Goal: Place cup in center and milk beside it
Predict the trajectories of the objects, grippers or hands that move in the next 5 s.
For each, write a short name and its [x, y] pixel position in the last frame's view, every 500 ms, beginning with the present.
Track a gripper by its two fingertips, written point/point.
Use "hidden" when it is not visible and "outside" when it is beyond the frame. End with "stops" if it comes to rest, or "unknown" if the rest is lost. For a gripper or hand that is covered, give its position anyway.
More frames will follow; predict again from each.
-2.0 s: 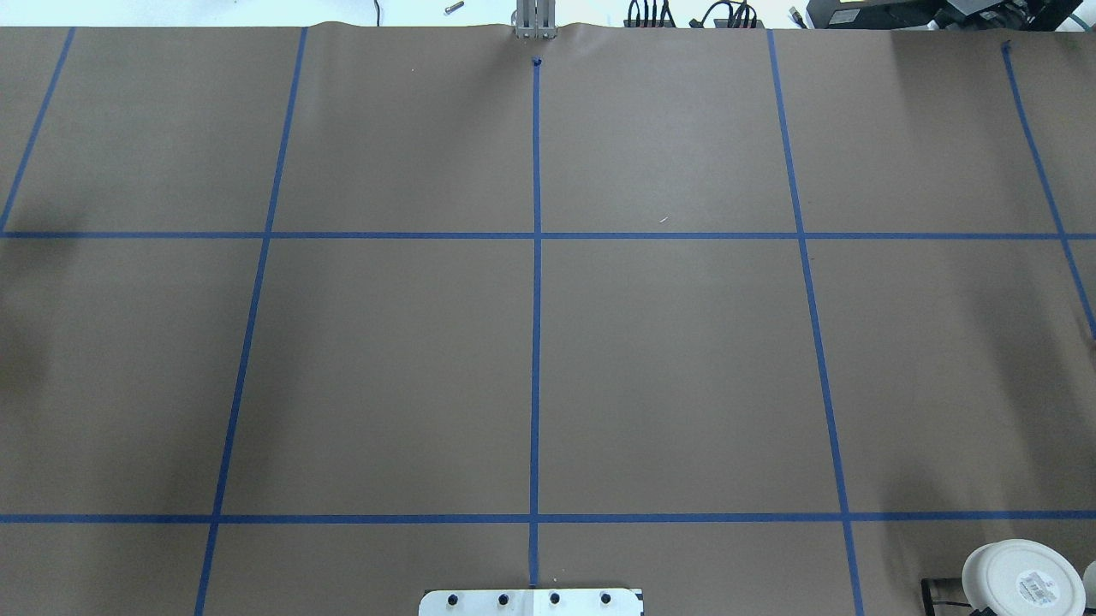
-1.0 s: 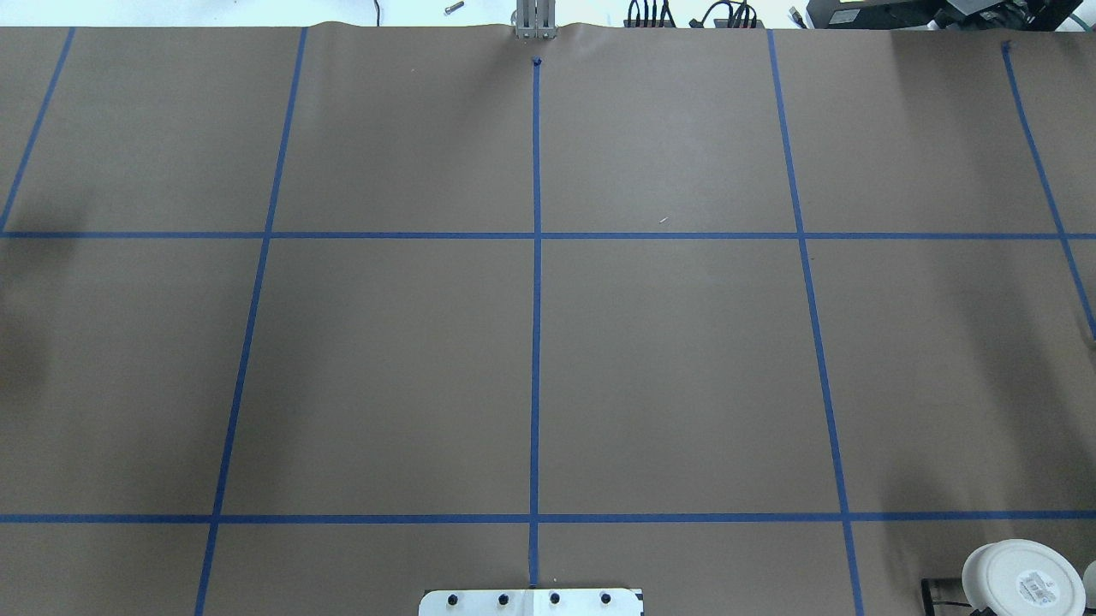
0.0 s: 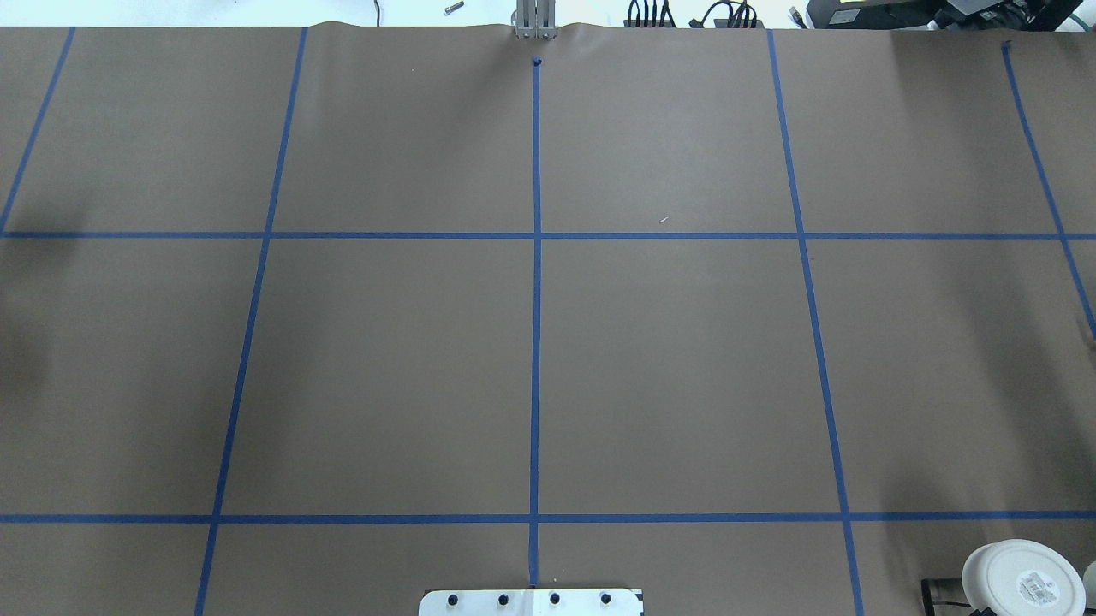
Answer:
white cup: hidden hidden hidden hidden hidden hidden hidden [1059, 239] [880, 231] [703, 263] [610, 300]
robot's right gripper: outside outside outside outside outside outside outside [1065, 227]/[1068, 227] [861, 204]/[864, 205] [643, 242]/[646, 243] [587, 268]/[588, 270]

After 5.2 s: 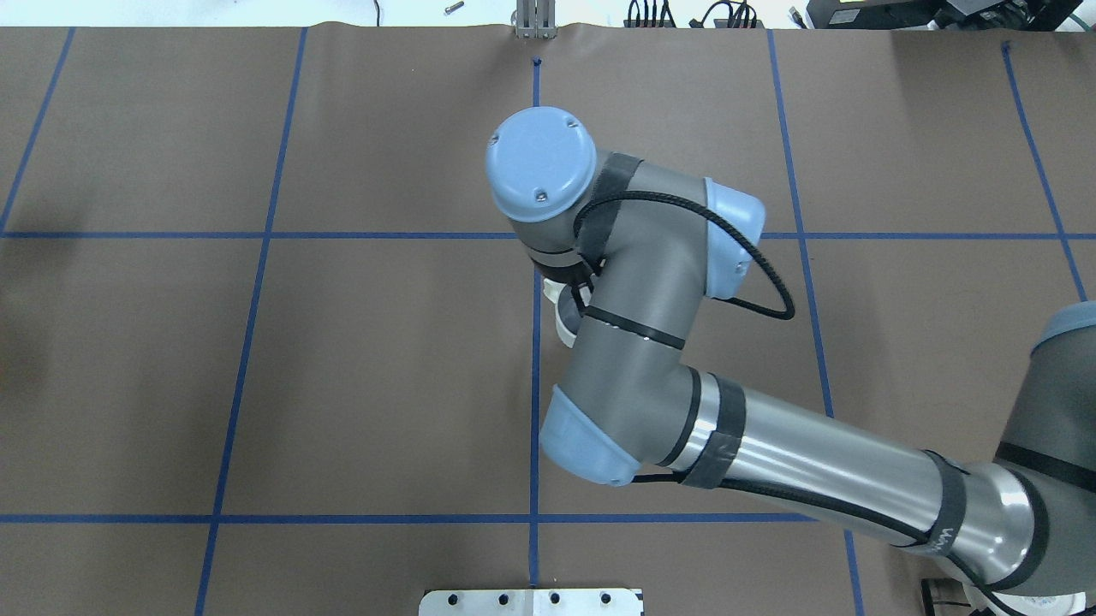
white cup: [577, 313] hidden hidden hidden [528, 322] stops
robot's right gripper: [575, 279]/[576, 281] [516, 310]/[517, 313] [524, 304]/[524, 307] [514, 288]/[519, 303] [520, 210]/[559, 269] [677, 145]/[751, 175] [966, 132]/[1051, 125] outside outside stops

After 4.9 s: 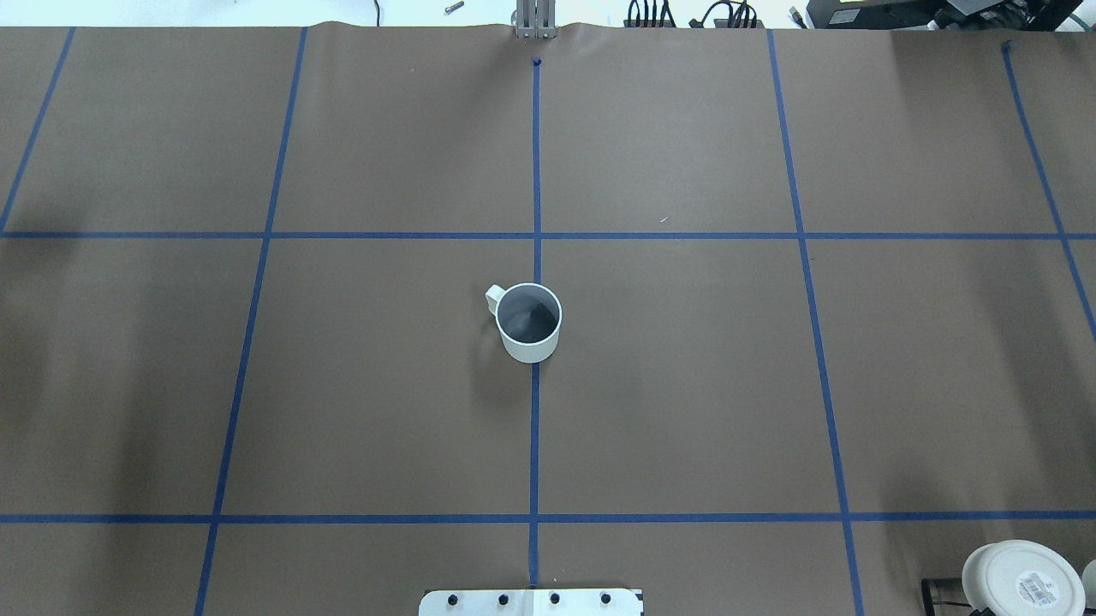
blue and white milk carton: hidden hidden hidden hidden hidden [13, 239] [96, 206] [242, 235] [386, 287] [427, 314] [453, 322]
robot's left gripper: outside outside outside outside outside outside [7, 150]/[45, 147] [246, 195]/[284, 189] [367, 251]/[406, 246] [414, 283]/[452, 279] [422, 288]/[467, 284]

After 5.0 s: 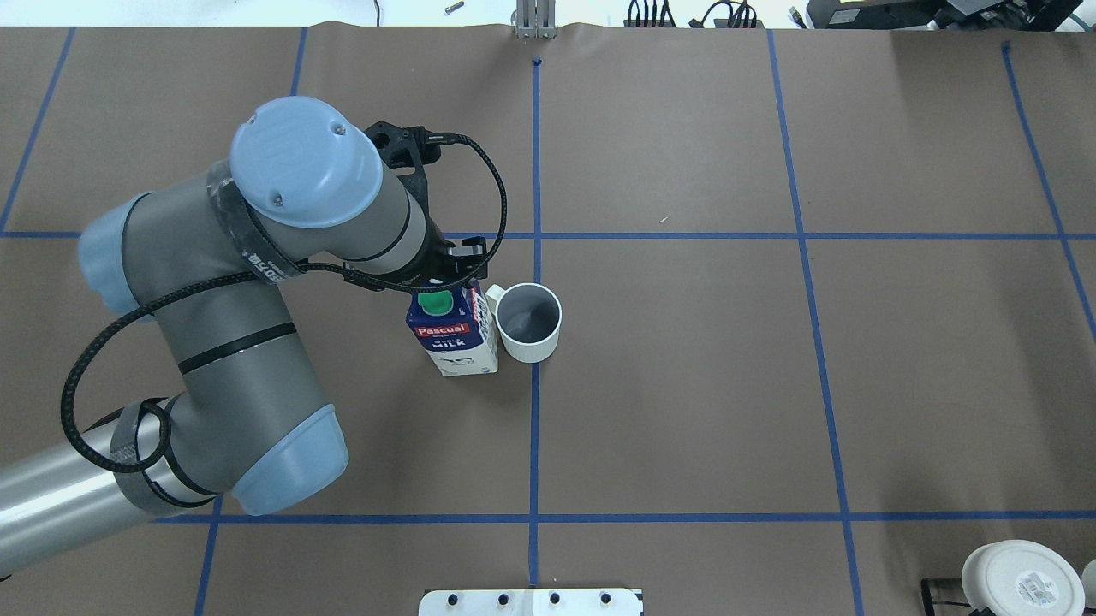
robot's left gripper: [420, 288]/[468, 283] [406, 286]/[481, 279] [382, 261]/[459, 256] [268, 205]/[345, 216] [48, 153]/[122, 177] outside outside outside outside outside outside

